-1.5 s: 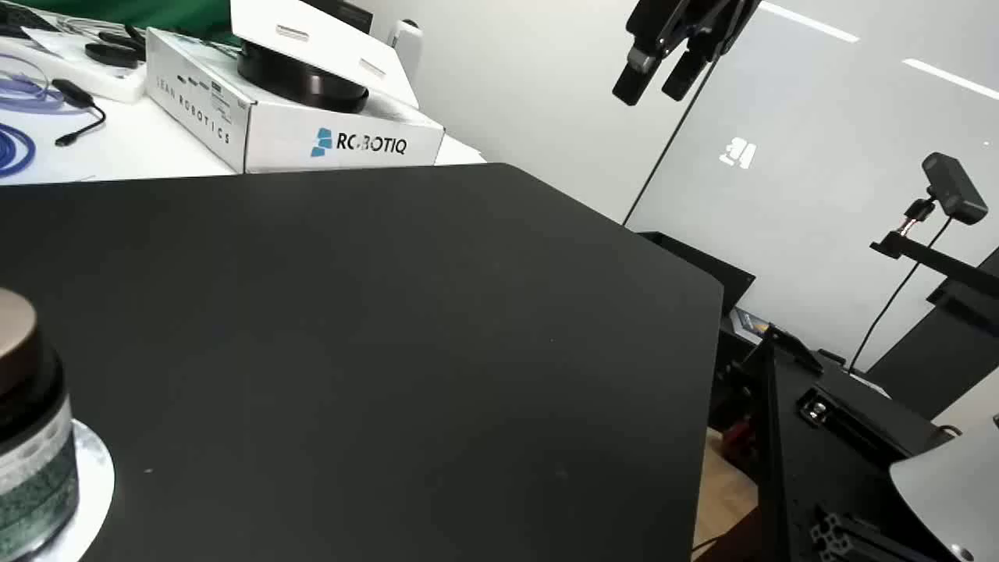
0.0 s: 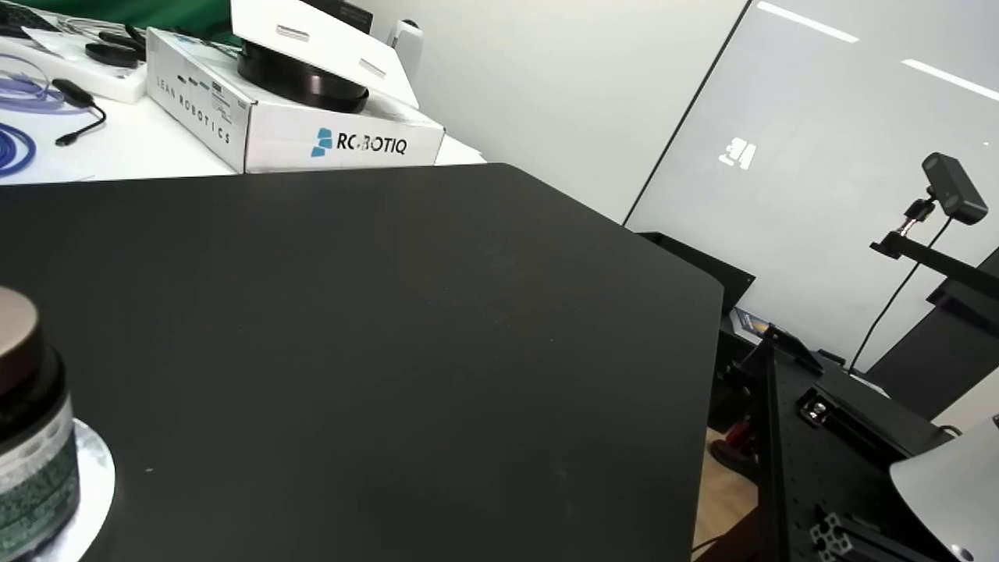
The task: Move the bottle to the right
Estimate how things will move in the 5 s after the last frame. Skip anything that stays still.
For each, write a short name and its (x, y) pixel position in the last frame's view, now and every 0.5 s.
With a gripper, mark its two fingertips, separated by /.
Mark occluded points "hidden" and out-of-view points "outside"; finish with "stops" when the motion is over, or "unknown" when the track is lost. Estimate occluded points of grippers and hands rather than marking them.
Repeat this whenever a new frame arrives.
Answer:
dark bottle with green label and brown cap: (23, 428) (23, 428) (23, 428) (23, 428) (23, 428) (23, 428) (23, 428) (23, 428) (24, 425) (27, 417) (51, 347)
black two-finger gripper: outside (238, 43)/(337, 2) (242, 61)/(353, 28) (131, 104)/(260, 55) (44, 209)/(115, 144) (0, 278)/(34, 204) (0, 288)/(40, 213) (0, 315)/(52, 237) (0, 337)/(59, 258) (0, 359)/(56, 287) (8, 315)/(87, 242)

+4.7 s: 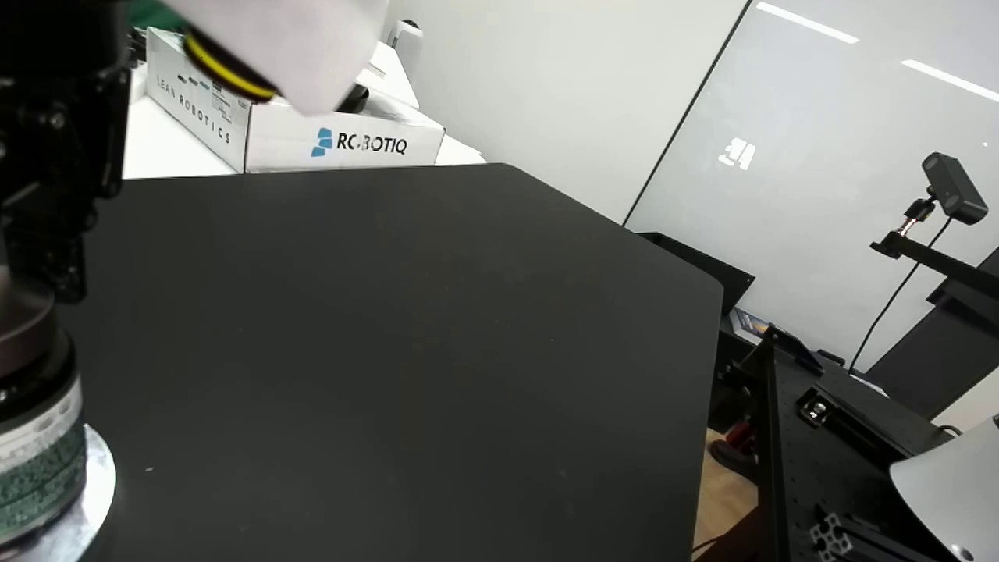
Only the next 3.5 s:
dark bottle with green label and brown cap: (28, 414) (62, 314) (300, 259) (542, 303) (613, 340) (590, 349) (580, 367) (578, 388)
black two-finger gripper: (0, 367)/(55, 297) (12, 289)/(103, 215) (320, 240)/(331, 194) (595, 293)/(591, 227) (667, 335)/(657, 277) (639, 344)/(634, 292) (627, 363)/(624, 310) (624, 384)/(619, 330)

